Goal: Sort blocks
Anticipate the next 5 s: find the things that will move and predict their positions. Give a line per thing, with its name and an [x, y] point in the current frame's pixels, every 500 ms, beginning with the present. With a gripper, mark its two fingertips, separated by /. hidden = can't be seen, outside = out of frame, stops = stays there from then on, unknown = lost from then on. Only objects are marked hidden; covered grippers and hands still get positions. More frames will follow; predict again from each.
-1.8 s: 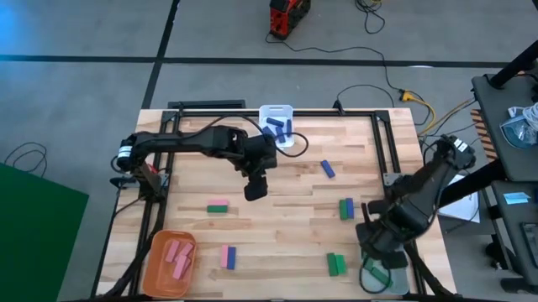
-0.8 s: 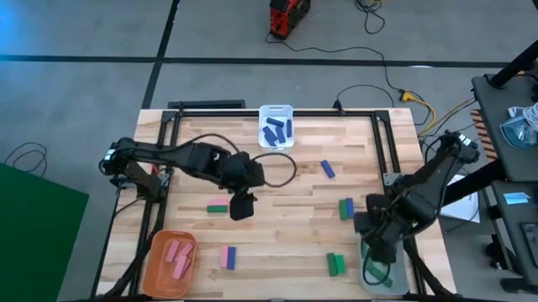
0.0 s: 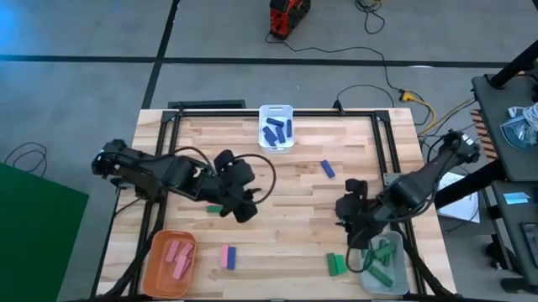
left gripper: [253, 175]/[261, 190] [242, 177]/[250, 191] [232, 179]/[239, 192] [221, 180]/[229, 194] [220, 179]/[229, 193] stops
right gripper: [341, 222]/[345, 241] [337, 234]/[343, 248] [332, 246]/[342, 256] [328, 258]/[340, 263] [327, 260]/[339, 263] [326, 262]/[338, 263] stops

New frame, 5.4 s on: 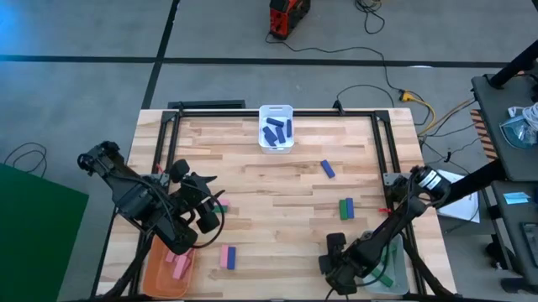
left gripper: [217, 176]/[225, 190] [218, 176]/[226, 190] [218, 177]/[226, 190] [220, 178]/[227, 191] [222, 180]/[230, 194] [223, 181]/[231, 194] [225, 183]/[233, 196] [227, 186]/[234, 199] [230, 191]/[237, 206] [250, 177]/[255, 193] [273, 159]/[278, 175]
right gripper: [329, 264]/[338, 263] [343, 262]/[352, 261] [357, 259]/[366, 258] [367, 258]/[377, 257] [372, 258]/[381, 258] [369, 260]/[379, 260] [369, 261]/[382, 259] [364, 249]/[377, 255] [343, 226]/[343, 249] [341, 198]/[335, 221] [344, 169]/[334, 188]

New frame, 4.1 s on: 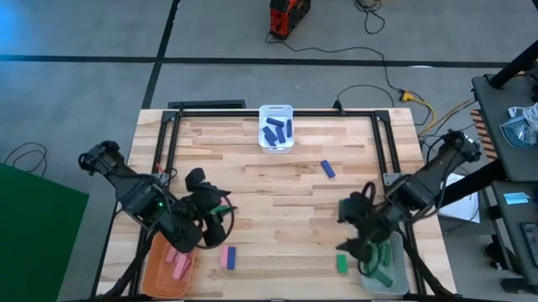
left gripper: [231, 192]/[237, 207] [254, 174]/[260, 189] [277, 156]/[283, 171] [293, 142]/[298, 158] [286, 147]/[290, 163] [311, 145]/[316, 162] [319, 143]/[323, 161] [317, 146]/[317, 162] [314, 150]/[312, 165] [322, 159]/[316, 175] [330, 162]/[325, 177]
right gripper: [338, 221]/[335, 247] [342, 192]/[335, 215] [345, 164]/[334, 182] [348, 139]/[333, 153] [347, 130]/[330, 145] [349, 127]/[332, 140] [352, 126]/[336, 137] [350, 127]/[335, 141] [364, 111]/[352, 130] [369, 107]/[360, 127] [367, 108]/[357, 129]

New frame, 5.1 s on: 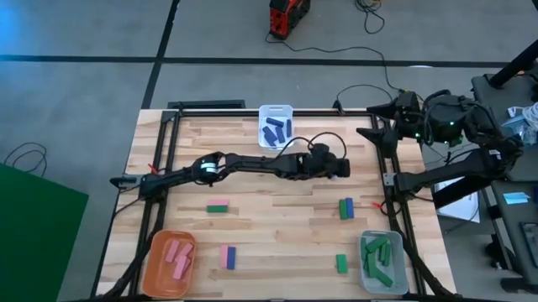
left gripper: [332, 162]/[327, 177] [331, 163]/[325, 178] [330, 164]/[323, 178] [330, 164]/[322, 179] [330, 164]/[322, 178] [328, 166]/[319, 180] [325, 168]/[314, 181] [323, 170]/[311, 181] [323, 172]/[311, 180] stops

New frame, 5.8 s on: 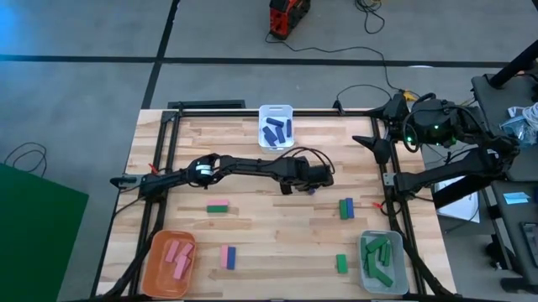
blue block: [308, 186] hidden [308, 186] [308, 186] [308, 186] [308, 186] [301, 172] [288, 147] [275, 122] [276, 128] [276, 128]
left gripper: [314, 180]/[303, 188] [319, 174]/[305, 180] [314, 172]/[298, 180] [314, 173]/[298, 182] [312, 178]/[299, 187] [311, 181]/[302, 189] [302, 166]/[296, 174] [288, 142]/[284, 150] [274, 117]/[272, 126] [276, 116]/[272, 130] [272, 102]/[266, 118]
right gripper: [363, 112]/[351, 137] [362, 117]/[353, 141] [360, 116]/[350, 139] [363, 110]/[348, 125] [358, 109]/[342, 123] [354, 110]/[337, 125] [352, 110]/[335, 124] [351, 109]/[333, 122] [350, 107]/[331, 121] [338, 102]/[327, 117] [338, 110]/[329, 125]

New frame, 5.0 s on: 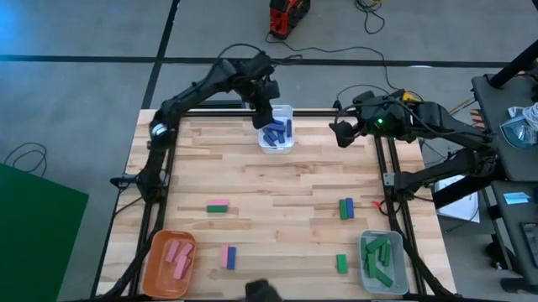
left gripper: [272, 102]/[266, 118] [262, 133]/[263, 149] [247, 160]/[258, 173] [238, 164]/[248, 177] [232, 160]/[242, 173] stops
right gripper: [338, 110]/[329, 125] [339, 130]/[331, 152] [339, 157]/[340, 180] [336, 177]/[347, 193] [338, 193]/[350, 200] [338, 204]/[352, 205] [337, 207]/[351, 207] stops

